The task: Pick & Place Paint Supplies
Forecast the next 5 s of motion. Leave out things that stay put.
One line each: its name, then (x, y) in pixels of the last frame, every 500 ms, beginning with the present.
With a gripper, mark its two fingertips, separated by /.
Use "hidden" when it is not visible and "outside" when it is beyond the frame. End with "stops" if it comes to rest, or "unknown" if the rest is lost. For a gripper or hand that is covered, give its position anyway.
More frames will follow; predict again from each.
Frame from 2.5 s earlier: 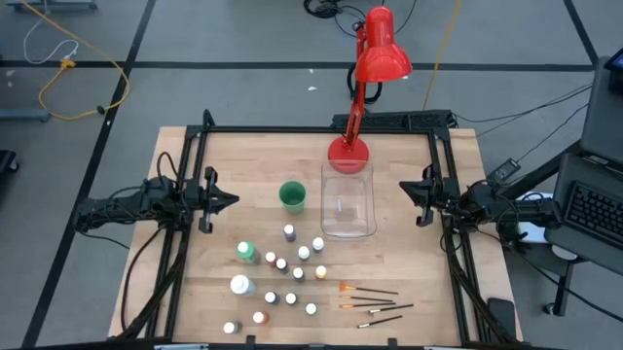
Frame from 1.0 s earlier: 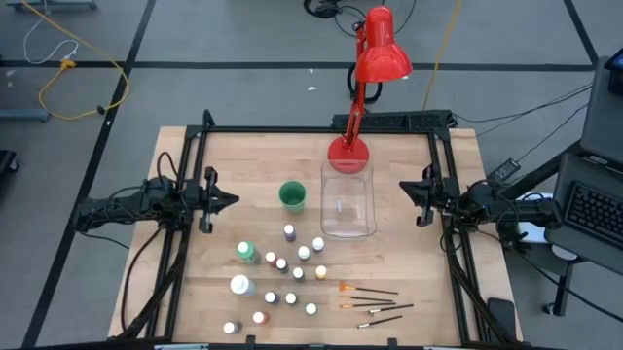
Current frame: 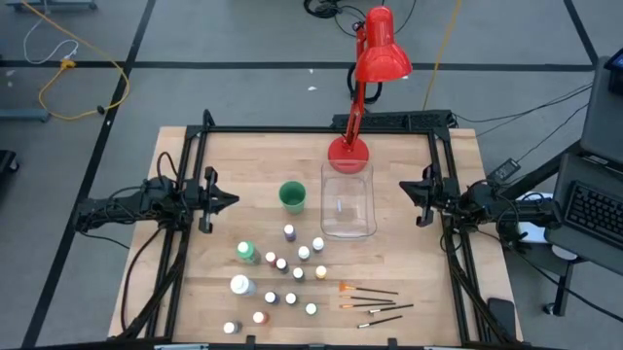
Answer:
robot's right gripper: (399, 185)/(399, 185) (399, 185)/(399, 185) (399, 185)/(399, 184) (398, 186)/(398, 185) (399, 185)/(399, 185) (401, 180)/(401, 179) (402, 179)/(402, 179) (400, 185)/(400, 182) (381, 215)/(380, 207) (392, 254)/(393, 242) (414, 298)/(415, 288)

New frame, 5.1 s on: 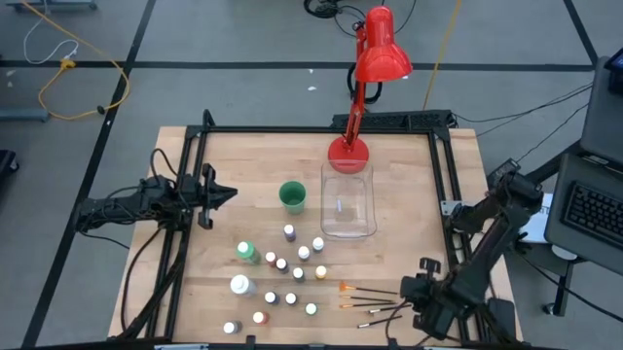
narrow orange-bristled paintbrush: (368, 305) (368, 305) (368, 305) (368, 299) (367, 290) stops
black paintbrush with silver ferrule: (390, 308) (390, 308) (390, 308) (390, 306) (385, 298) (365, 274) (330, 228) (304, 198) (301, 196) stops
robot's right gripper: (411, 300)/(412, 290) (409, 310)/(409, 301) (412, 309)/(412, 302) (414, 299)/(414, 298) (409, 298)/(409, 298) (377, 275)/(377, 275) (338, 219)/(338, 219) (328, 165)/(328, 165) (317, 161)/(317, 161) (315, 158)/(315, 158) (315, 163)/(315, 163)

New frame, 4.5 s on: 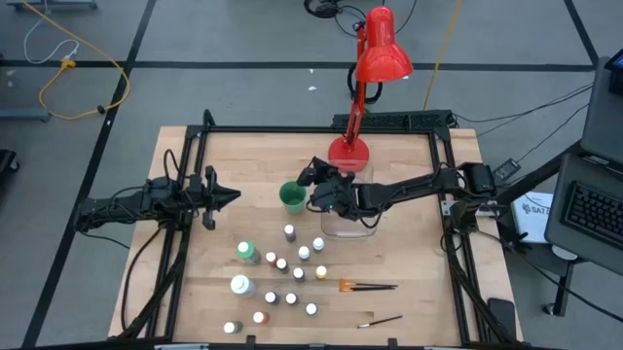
robot's right gripper: (315, 158)/(315, 158) (315, 163)/(315, 163) (314, 169)/(312, 169) (312, 165)/(312, 164) (370, 218)/(370, 216) (367, 263)/(367, 262) (400, 312)/(400, 311) (394, 317)/(393, 306) (398, 319)/(396, 307) (397, 320)/(395, 310) (397, 310)/(397, 309)

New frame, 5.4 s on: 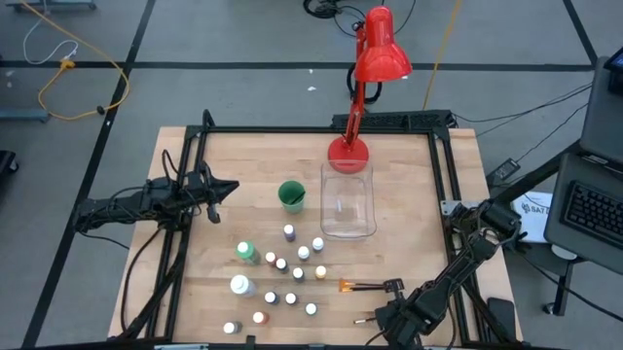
black paintbrush with silver ferrule: (376, 318) (346, 277) (316, 236) (306, 214) (301, 197) (297, 180) (298, 184) (299, 189) (300, 193) stops
robot's right gripper: (387, 309)/(387, 309) (363, 293)/(363, 293) (324, 236)/(324, 236) (315, 172)/(315, 172) (312, 150)/(312, 150) (307, 168)/(307, 168) (309, 172)/(309, 172) (305, 181)/(305, 181) (305, 182)/(303, 182) (297, 173)/(298, 171) (373, 179)/(373, 177)

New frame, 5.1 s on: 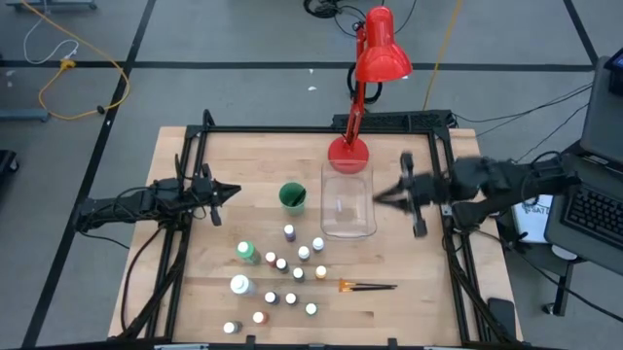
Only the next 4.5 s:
robot's right gripper: (376, 197)/(376, 195) (372, 252)/(371, 251) (375, 247)/(375, 247) (370, 246)/(370, 245) (368, 252)/(368, 252) (367, 275)/(366, 274) (395, 291)/(395, 289) (395, 286)/(396, 277) (391, 285)/(391, 280) (385, 283)/(385, 279)

